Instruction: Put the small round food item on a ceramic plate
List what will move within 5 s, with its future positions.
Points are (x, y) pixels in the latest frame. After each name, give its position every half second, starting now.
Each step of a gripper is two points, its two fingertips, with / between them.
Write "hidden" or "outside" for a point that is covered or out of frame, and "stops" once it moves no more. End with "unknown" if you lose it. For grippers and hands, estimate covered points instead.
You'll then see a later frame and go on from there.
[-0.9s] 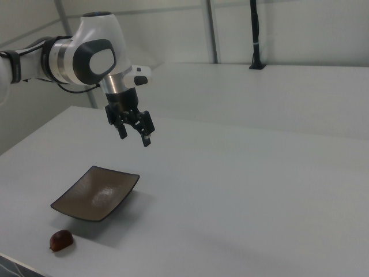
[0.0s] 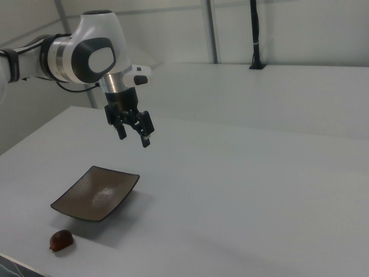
reddish-brown chestnut: (61, 241) (61, 241) (61, 241) (61, 241) (61, 241) (60, 240) (59, 240) (56, 241) (52, 236) (59, 209) (74, 205)
gripper: (147, 146)/(125, 139) (120, 167)/(98, 161) (86, 199)/(68, 188) (69, 228)/(53, 217) (68, 231)/(53, 220) (66, 241)/(51, 229) (66, 245)/(56, 236) (64, 244)/(60, 241) (52, 243)/(50, 242) (64, 211)/(62, 210) (85, 191)/(83, 189)

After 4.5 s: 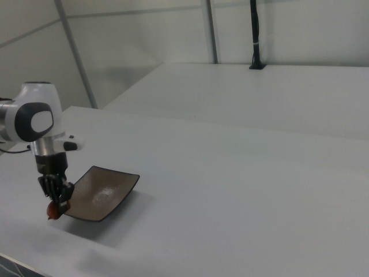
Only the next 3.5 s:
reddish-brown chestnut: (58, 209) (73, 205) (88, 202) (98, 198) (95, 196) stops
gripper: (64, 212)/(61, 211) (84, 191)/(82, 190) (99, 188)/(92, 183) (107, 177)/(91, 167) (120, 149)/(95, 147) (141, 127)/(119, 120) stops

